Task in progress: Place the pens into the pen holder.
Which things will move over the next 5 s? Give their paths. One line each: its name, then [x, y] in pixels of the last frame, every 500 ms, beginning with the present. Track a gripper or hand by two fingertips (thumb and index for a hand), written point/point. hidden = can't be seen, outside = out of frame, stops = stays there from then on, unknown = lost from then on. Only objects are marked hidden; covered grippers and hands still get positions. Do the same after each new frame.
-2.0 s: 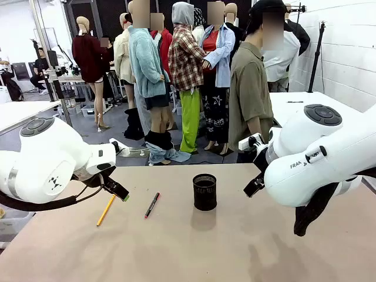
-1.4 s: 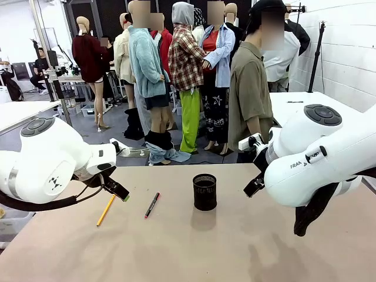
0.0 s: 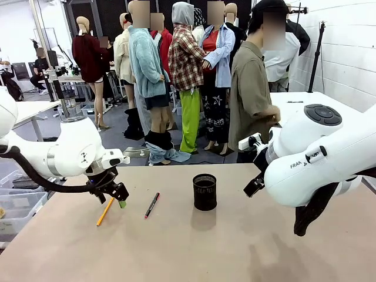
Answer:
long yellow pencil: [107, 209] [107, 209] [107, 209] [107, 210] [106, 210] [106, 210] [106, 210] [106, 210] [106, 210] [108, 211] [118, 196]
short orange pencil: hidden hidden hidden hidden hidden hidden hidden [303, 102] [290, 101] [278, 100] hidden
hand on the left: [276, 115]/[278, 120] [301, 110]/[307, 112] outside [301, 102]/[307, 102] [288, 103]/[292, 102] [297, 103]/[300, 102] [303, 103]/[307, 102] [303, 102]/[307, 101] [291, 103]/[294, 100] outside outside
robot's left gripper: [123, 206]/[104, 202] [121, 209]/[102, 205] [117, 210]/[106, 207] [106, 211]/[104, 210] [104, 209]/[104, 209] [108, 209]/[103, 206] [111, 210]/[103, 207] [112, 212]/[104, 209] [112, 212]/[105, 209] [110, 211]/[109, 210] [116, 201]/[114, 200]

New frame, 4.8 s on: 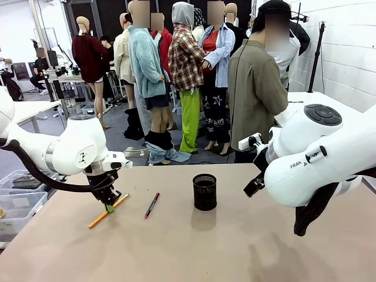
long yellow pencil: [109, 211] [132, 175] [163, 147] [183, 136] [200, 141] [207, 150] [207, 161] [208, 175] [209, 182] stops
dark blue pen: [295, 102] [295, 102] hidden hidden [278, 102] [274, 104] [253, 109] [237, 116] [240, 123] [243, 130] [241, 137]
short orange pencil: hidden hidden hidden [277, 98] [279, 100] [277, 104] [255, 108] [238, 115] [241, 123] [244, 130] [241, 137]
hand on the left: outside [295, 102]/[300, 101] outside [279, 100]/[281, 98] [280, 102]/[283, 102] [252, 128]/[252, 132] [212, 142]/[210, 147] [191, 146]/[189, 151] [191, 152]/[188, 157] [190, 160]/[187, 165] [185, 166]/[183, 172]
hand on the right: outside outside outside outside [278, 101]/[286, 102] [275, 104]/[284, 104] [252, 109]/[262, 108] [233, 116]/[242, 116] [235, 124]/[244, 124] [238, 131]/[246, 132] [235, 138]/[241, 140]
robot's left gripper: [111, 210]/[110, 209] [130, 177]/[129, 176] [163, 143]/[163, 142] [192, 138]/[191, 138] [203, 142]/[203, 141] [207, 154]/[207, 153] [208, 165]/[207, 164] [207, 169]/[206, 167] [193, 160]/[190, 155] [147, 166]/[141, 159] [98, 191]/[89, 184]

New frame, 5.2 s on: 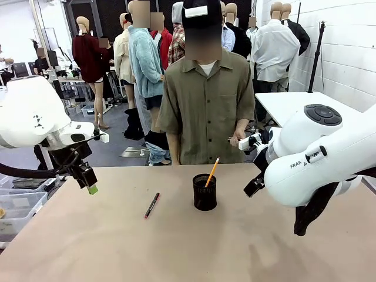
white and gray pen: hidden hidden hidden [297, 203] [297, 203] [297, 203] [297, 203] [297, 203] [296, 203] [291, 200] [288, 198]
dark blue pen: [237, 139] [233, 143] [230, 144] [232, 145] [233, 145] [227, 140] [213, 128] [204, 139] [200, 175] [202, 188] [202, 193]
short orange pencil: [238, 139] [234, 143] [231, 144] [232, 145] [234, 145] [226, 139] [215, 125] [207, 134] [202, 171] [205, 185] [206, 191]
hand on the right: [231, 140]/[239, 141] [227, 143]/[234, 145] [225, 145]/[232, 147] [226, 145]/[233, 147] [228, 145]/[235, 147] [222, 138]/[226, 142] [210, 116]/[209, 122] [197, 124]/[200, 129] [189, 165]/[194, 169] [182, 163]/[190, 169] [187, 130]/[183, 134]
robot's right gripper: [267, 181]/[248, 194] [267, 181]/[248, 194] [267, 181]/[248, 194] [288, 178]/[269, 191] [305, 182]/[284, 192] [307, 190]/[286, 197] [306, 196]/[285, 202] [301, 201]/[290, 204] [295, 202]/[293, 203] [290, 200]/[288, 201] [285, 197]/[284, 199]

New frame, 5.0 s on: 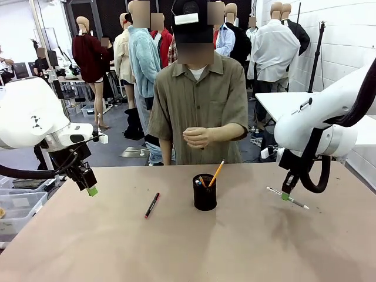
white and gray pen: [288, 198] [267, 189] [237, 166] [219, 161] [204, 158] [200, 166] [198, 170] [200, 176] [202, 183] stops
hand on the right: [187, 130]/[183, 134] [237, 163]/[241, 169] [241, 164]/[245, 170] outside outside outside outside outside outside outside outside
robot's right gripper: [285, 197]/[284, 199] [264, 188]/[265, 190] [238, 169]/[239, 171] [217, 155]/[216, 156] [203, 157]/[203, 159] [199, 165]/[198, 166] [196, 169]/[196, 171] [197, 168]/[195, 172] [217, 155]/[214, 165] [271, 141]/[265, 150] [310, 155]/[299, 161]

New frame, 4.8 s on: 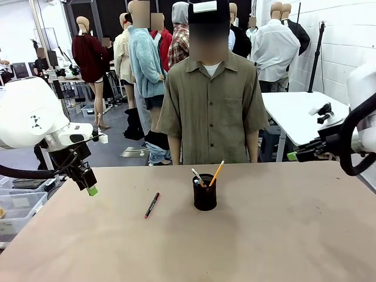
robot's left gripper: [94, 194]/[84, 188] [94, 194]/[84, 188] [94, 194]/[84, 188] [108, 184]/[98, 179] [143, 186]/[131, 182] [156, 193]/[143, 190] [158, 193]/[145, 190] [160, 196]/[148, 193] [159, 200]/[146, 198] [156, 203]/[147, 201] [151, 205]/[149, 204]
robot's right gripper: [298, 149]/[288, 157] [324, 167]/[310, 172] [336, 177]/[321, 183] stops

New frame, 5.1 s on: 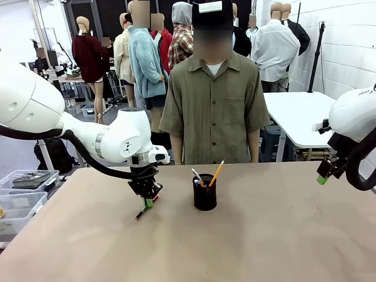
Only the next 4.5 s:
black pen with red ends: [147, 207] [146, 207] [146, 207] [146, 207] [146, 207] [146, 207] [146, 208] [147, 206] [153, 192] [160, 179]
robot's left gripper: [150, 205]/[148, 204] [148, 187]/[147, 187] [143, 188]/[140, 187] [154, 198]/[142, 193] [161, 205]/[144, 198] [158, 207]/[145, 200] [154, 205]/[148, 202] [152, 205]/[150, 204] [159, 188]/[158, 187] [164, 177]/[164, 176]

